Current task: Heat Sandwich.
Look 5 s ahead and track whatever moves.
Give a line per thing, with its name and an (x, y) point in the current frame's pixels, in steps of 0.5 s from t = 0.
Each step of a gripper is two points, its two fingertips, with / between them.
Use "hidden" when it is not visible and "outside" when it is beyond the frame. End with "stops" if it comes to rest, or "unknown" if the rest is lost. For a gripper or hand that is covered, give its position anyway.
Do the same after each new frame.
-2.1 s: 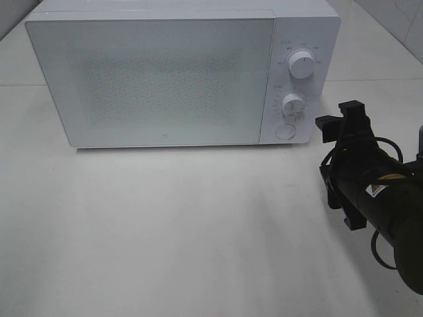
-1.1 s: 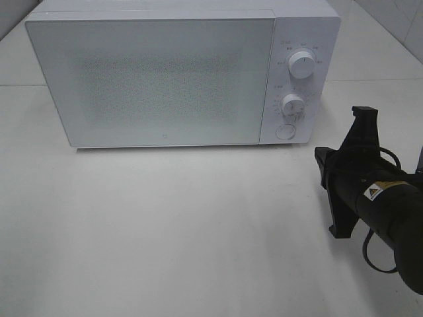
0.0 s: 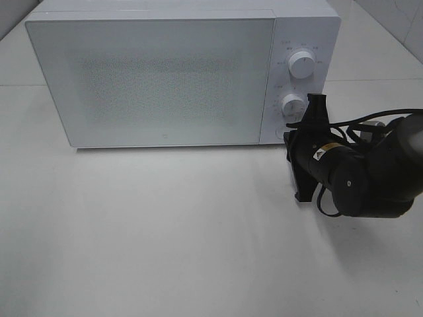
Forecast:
white microwave door: (157, 81) (157, 81) (157, 81) (139, 112) (113, 136) (98, 144) stops
right gripper: (286, 134)/(286, 138) (285, 130)/(285, 134) (284, 130)/(284, 134) (282, 129)/(282, 133) (281, 129)/(281, 133) (281, 130)/(281, 134) (282, 133)/(282, 137) (287, 139)/(288, 143) (292, 150)/(293, 154) (294, 178)/(297, 183) (293, 187)/(297, 190)

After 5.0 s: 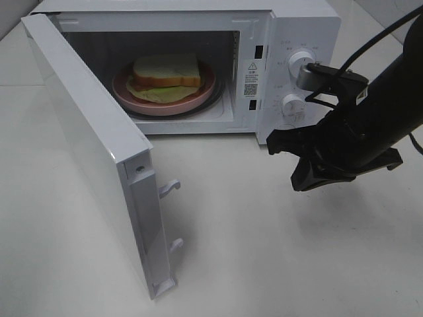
right gripper: (293, 187)/(297, 190) (306, 187)/(311, 190) (310, 178)/(315, 193) (336, 174)/(330, 205) (327, 153)/(315, 178) (290, 127)/(279, 150) (248, 111)/(237, 133) (225, 104)/(216, 129) (205, 97)/(197, 124) (194, 91)/(188, 118) (186, 92)/(181, 113)

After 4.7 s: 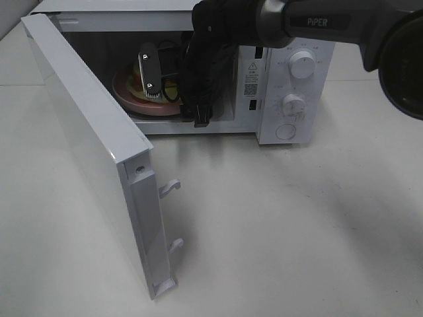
pink plate with sandwich: (164, 86) (164, 85) (169, 82) (170, 90) (171, 98) (174, 105) (182, 108) (201, 115) (237, 131) (273, 147) (324, 147)
right gripper: (190, 89)/(184, 116) (184, 94)/(181, 111) (183, 98)/(182, 105) (191, 104)/(189, 111) (199, 110)/(196, 117) (208, 116)/(205, 122) (223, 119)/(220, 125) (248, 130)/(245, 137) (288, 154)/(284, 163) (329, 178)/(324, 188) (374, 180)/(370, 189)

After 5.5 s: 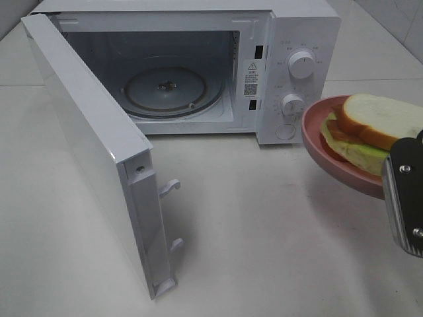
pink plate with sandwich: (375, 147) (410, 140) (422, 135) (422, 153) (422, 165) (422, 173) (422, 188) stops
right gripper: (420, 182)/(416, 190) (422, 169)/(422, 178) (422, 161)/(422, 169) (422, 174)/(422, 182) (422, 180)/(422, 188) (422, 184)/(422, 192) (416, 197)/(416, 205) (414, 197)/(414, 209) outside outside outside

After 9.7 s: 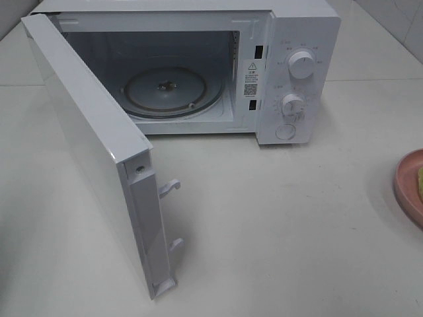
white microwave door: (98, 144) (98, 144) (98, 144) (98, 144) (106, 139) (130, 124) (152, 102) (156, 88) (157, 85) (157, 82) (157, 81)
left gripper: outside outside outside outside (63, 121)/(66, 126) (111, 115)/(114, 119) (168, 99)/(171, 103) (206, 80)/(209, 83) (229, 81)/(233, 85) (235, 82)/(239, 86) (237, 83)/(241, 86)

